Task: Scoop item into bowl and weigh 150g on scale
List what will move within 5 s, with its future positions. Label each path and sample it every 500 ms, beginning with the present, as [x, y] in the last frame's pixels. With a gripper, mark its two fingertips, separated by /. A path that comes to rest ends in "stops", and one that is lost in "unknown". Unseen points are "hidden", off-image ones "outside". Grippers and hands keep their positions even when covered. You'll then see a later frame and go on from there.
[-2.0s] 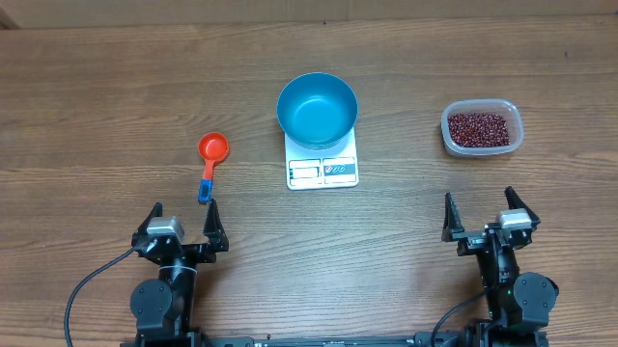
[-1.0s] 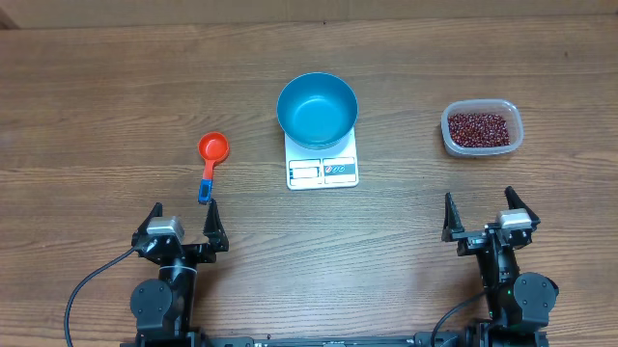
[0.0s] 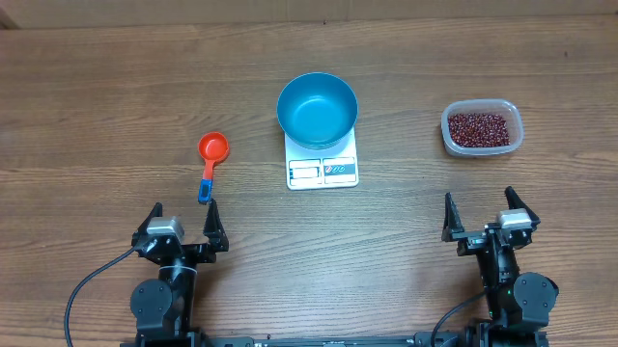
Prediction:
robot's left gripper: [163, 204]/[212, 201] [163, 204]/[212, 201] [163, 204]/[212, 201] [163, 204]/[212, 201] [163, 204]/[212, 201] [163, 205]/[212, 201] [167, 205]/[215, 201] [171, 215]/[220, 213] [168, 206]/[218, 204] [163, 194]/[215, 191] [160, 190]/[212, 186]

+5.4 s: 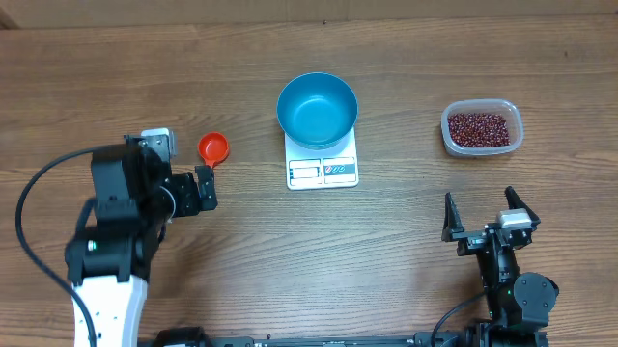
robot's left gripper: [160, 179]/[211, 173] [162, 178]/[213, 172] [167, 176]/[215, 167] [168, 165]/[215, 156] [166, 153]/[213, 145] [157, 152]/[203, 143] [154, 149]/[201, 141] [151, 135]/[198, 129] [160, 144]/[204, 137] [167, 153]/[209, 145] [167, 153]/[209, 146]

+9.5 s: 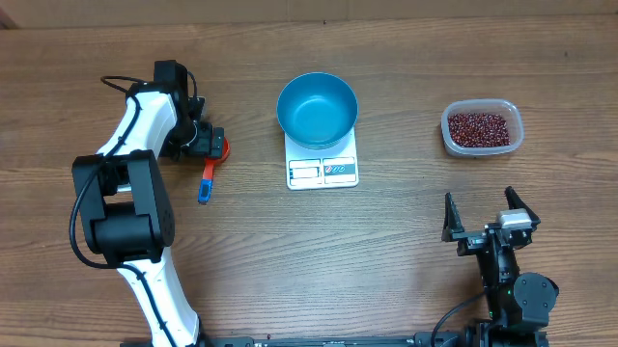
red scoop with blue handle: [211, 163] [213, 162] [215, 161] [217, 160] [217, 160] [217, 160] [217, 161] [217, 161] [221, 161] [229, 159] [237, 157]
robot's left gripper: [176, 153]/[218, 154] [179, 153]/[215, 154] [184, 153]/[210, 154] [188, 153]/[207, 154] [193, 153]/[206, 153] [196, 152]/[203, 153] [198, 152]/[201, 152] [200, 151]/[200, 151] [199, 154]/[199, 154] [209, 144]/[209, 144] [222, 145]/[223, 145]

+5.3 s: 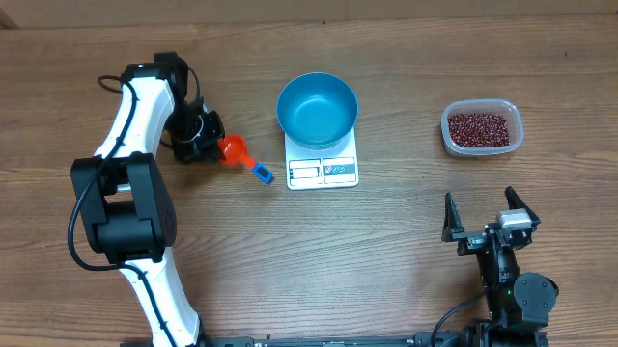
red scoop with blue handle: [241, 155] [262, 165] [285, 158] [296, 145] [322, 144] [336, 142] [335, 139] [333, 141] stops
robot's left gripper: [223, 159]/[224, 159] [242, 176]/[242, 176] [258, 163]/[258, 163] [257, 149]/[257, 149] [284, 147]/[284, 147] [302, 148]/[302, 148] [299, 149]/[299, 149] stops
robot's right gripper: [450, 194]/[503, 187] [450, 194]/[503, 187] [450, 194]/[503, 187] [450, 194]/[503, 187] [450, 194]/[503, 187] [450, 194]/[503, 187] [450, 194]/[503, 187] [450, 194]/[503, 187] [450, 193]/[499, 189] [433, 200]/[468, 193] [426, 206]/[455, 196]

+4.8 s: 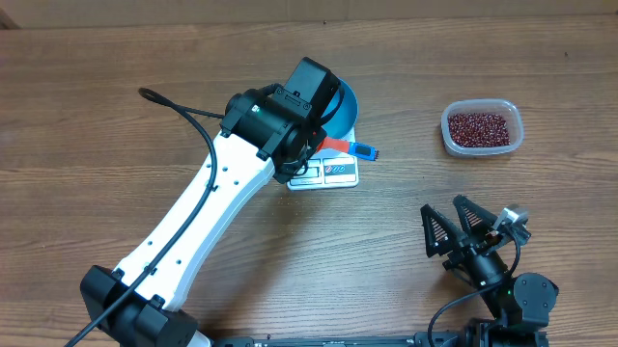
red scoop with blue handle: [329, 143] [329, 142] [328, 142] [328, 142] [328, 142] [328, 142] [328, 142] [328, 142] [330, 142] [341, 141] [351, 141]
robot's left gripper: [295, 152]/[295, 152] [293, 151]/[293, 151] [293, 151]/[293, 151] [293, 151]/[293, 151] [293, 151]/[293, 151] [293, 151]/[293, 151] [293, 151]/[293, 151] [293, 151]/[293, 151] [293, 151]/[294, 151] [307, 146]/[307, 146] [322, 152]/[322, 151]
robot's right gripper: [426, 205]/[455, 196] [429, 206]/[458, 195] [431, 191]/[459, 191] [417, 183]/[439, 178] [417, 184]/[430, 182] [420, 179]/[427, 187] [420, 179]/[427, 187] [420, 179]/[427, 187] [420, 179]/[427, 188] [425, 173]/[424, 190] [426, 172]/[420, 194]

